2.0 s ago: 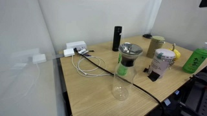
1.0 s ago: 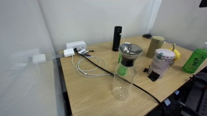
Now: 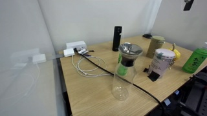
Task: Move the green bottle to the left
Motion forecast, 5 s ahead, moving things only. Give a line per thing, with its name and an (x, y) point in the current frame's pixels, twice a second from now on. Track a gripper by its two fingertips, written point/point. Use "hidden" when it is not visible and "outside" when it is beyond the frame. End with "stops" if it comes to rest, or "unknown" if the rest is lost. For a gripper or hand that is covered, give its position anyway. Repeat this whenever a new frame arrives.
gripper: outside/(188, 11) outside/(192, 10) outside/(192, 11) outside/(193, 16) outside/(202, 25) outside/(202, 24) outside/(205, 26) outside outside outside outside/(202, 42)

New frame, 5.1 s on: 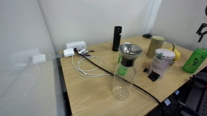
green tea bottle: (195, 60) (195, 60) (195, 59) (194, 59) (193, 54) (188, 44) (173, 35) (158, 38) (155, 48) (151, 58) (149, 65)
gripper: outside/(200, 42) outside/(197, 43) outside/(197, 44) outside/(200, 45) outside/(200, 44) (204, 32)/(198, 30) (188, 21)/(182, 19) (172, 25)/(166, 22) (161, 42)/(155, 40) (159, 51)/(153, 50) (159, 52)/(153, 52)

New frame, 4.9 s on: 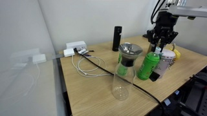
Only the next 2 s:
green tea bottle: (149, 65) (149, 66) (150, 69) stops
gripper: (159, 52)/(153, 52) (159, 53)/(153, 53) (162, 56)/(155, 57) (166, 55)/(152, 57) (175, 45)/(159, 45)

